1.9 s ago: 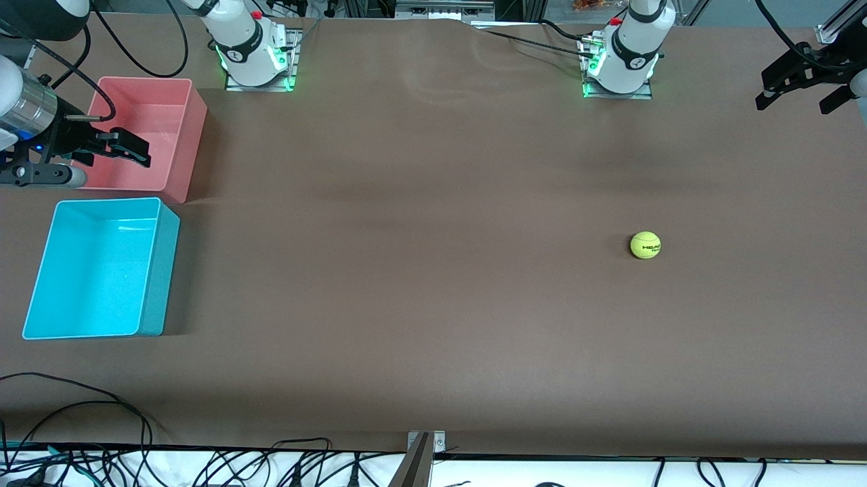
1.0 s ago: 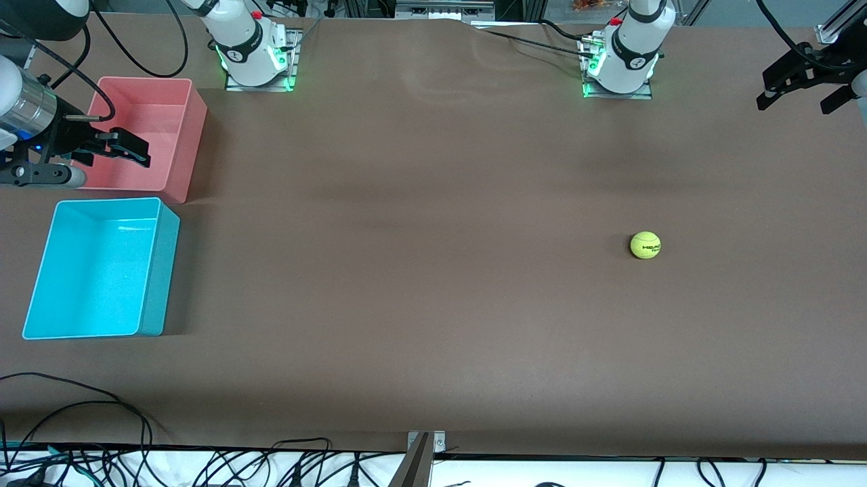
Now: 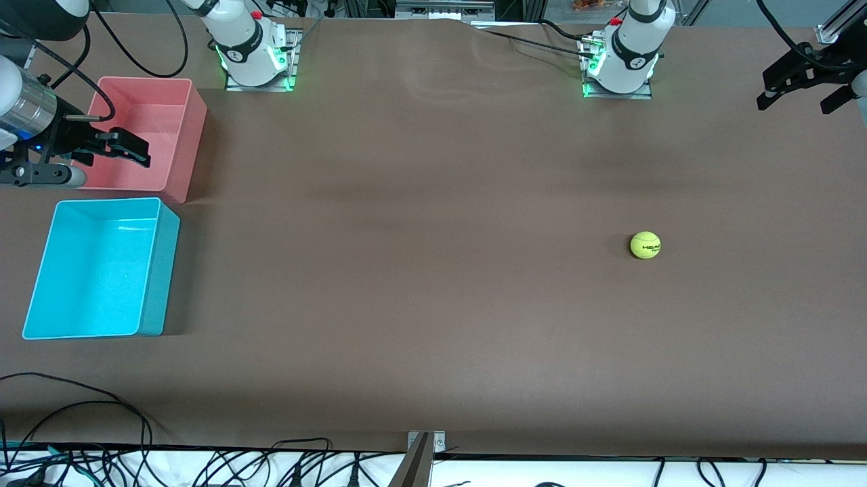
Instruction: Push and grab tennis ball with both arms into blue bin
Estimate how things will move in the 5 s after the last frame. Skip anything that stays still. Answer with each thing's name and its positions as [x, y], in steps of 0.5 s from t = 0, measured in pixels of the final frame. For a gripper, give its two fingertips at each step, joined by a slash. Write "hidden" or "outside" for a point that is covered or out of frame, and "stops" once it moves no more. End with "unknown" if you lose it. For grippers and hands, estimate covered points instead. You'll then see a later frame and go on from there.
robot's left gripper: [761, 104]/[820, 108] [762, 105]/[821, 108] [762, 105]/[821, 108] [762, 105]/[821, 109] [750, 121]/[807, 124] [739, 144]/[794, 147] [724, 162]/[776, 165] [700, 188]/[747, 190] [682, 203]/[725, 205] [671, 218]/[711, 219] [655, 224]/[693, 225]

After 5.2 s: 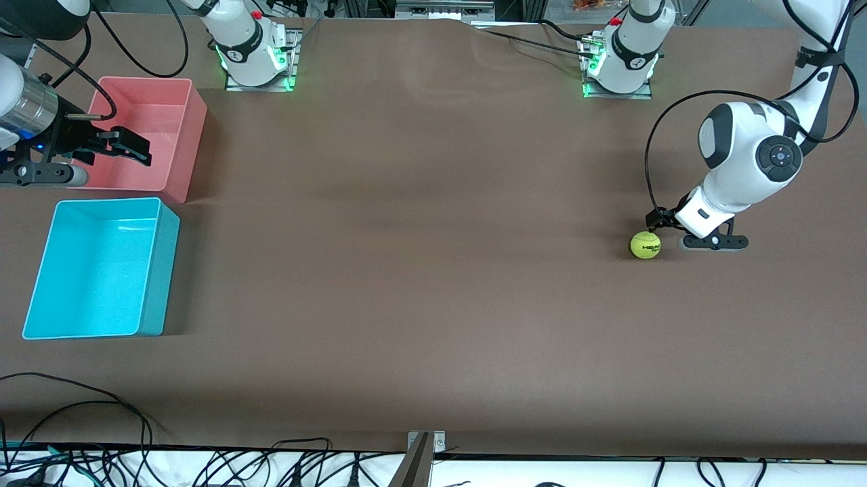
yellow tennis ball: [645, 245] [645, 245] [645, 245] [645, 245] [645, 245] [645, 245] [645, 245] [645, 245] [645, 245] [636, 244] [593, 238]
robot's left gripper: [650, 228]/[685, 229] [661, 230]/[667, 232] [672, 230]/[672, 230] [688, 235]/[688, 235] [683, 246]/[683, 246] [679, 249]/[679, 249] [668, 250]/[668, 251] [668, 250]/[668, 251] [666, 249]/[666, 249] [665, 249]/[666, 249] [609, 253]/[609, 253]

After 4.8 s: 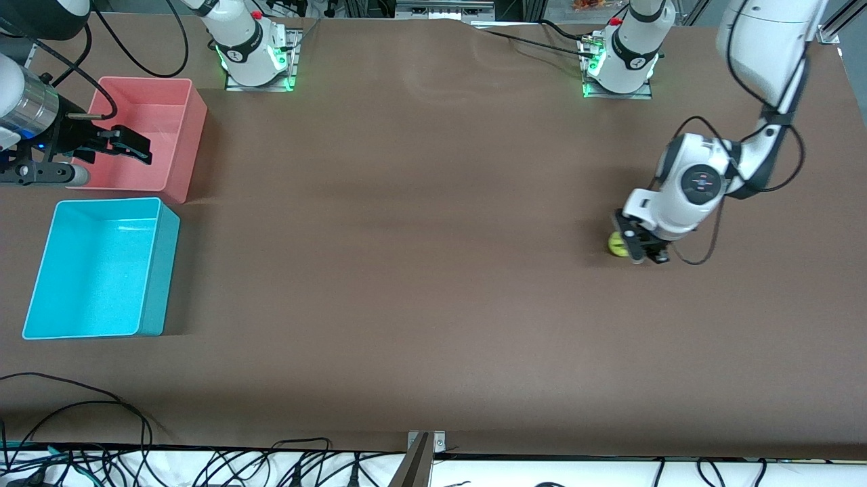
yellow tennis ball: [622, 243] [546, 229] [485, 214] [432, 201] [393, 190] [368, 181] [358, 173] [352, 165] [349, 163] [309, 168] [228, 182]
robot's left gripper: [640, 249]/[640, 250] [579, 256]/[579, 257] [587, 259]/[588, 259] [613, 259]/[617, 263] [661, 203]/[692, 229] [686, 152]/[733, 178] [722, 114]/[781, 129] [721, 100]/[781, 107] [721, 110]/[781, 116] [720, 112]/[779, 117] [726, 124]/[787, 129]
robot's right gripper: [96, 159]/[147, 159] [96, 159]/[147, 159] [115, 150]/[166, 149] [200, 150]/[242, 143] [259, 166]/[296, 159] [293, 173]/[328, 166] [325, 171]/[358, 165] [332, 170]/[364, 164] [339, 168]/[361, 164] [308, 171]/[331, 166] [219, 193]/[242, 183]

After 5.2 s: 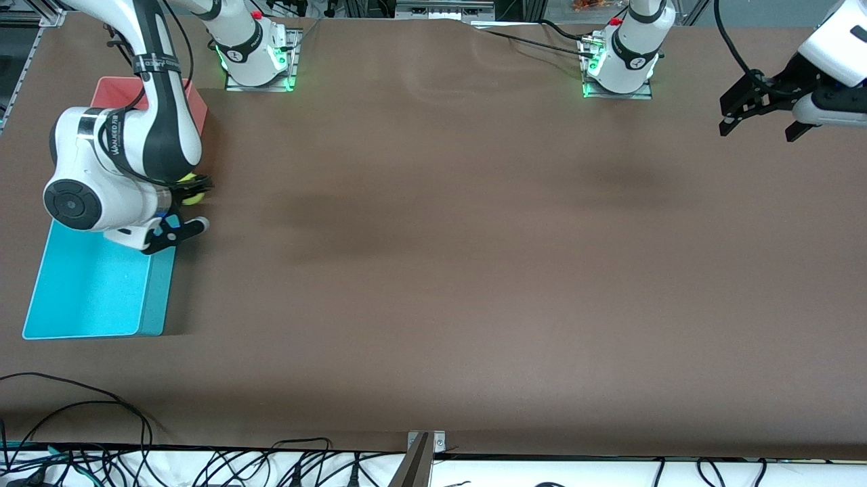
yellow tennis ball: [190, 189] [138, 207] [121, 221] [129, 222] [141, 229] stops
robot's right gripper: [178, 197]/[203, 187] [122, 216]/[149, 203] [120, 233]/[141, 218] [124, 232]/[143, 217] [117, 236]/[145, 214] [113, 234]/[140, 211] [85, 214]/[111, 187] [102, 221]/[132, 193] [135, 194]/[177, 184] [128, 174]/[174, 174] [67, 146]/[116, 149]

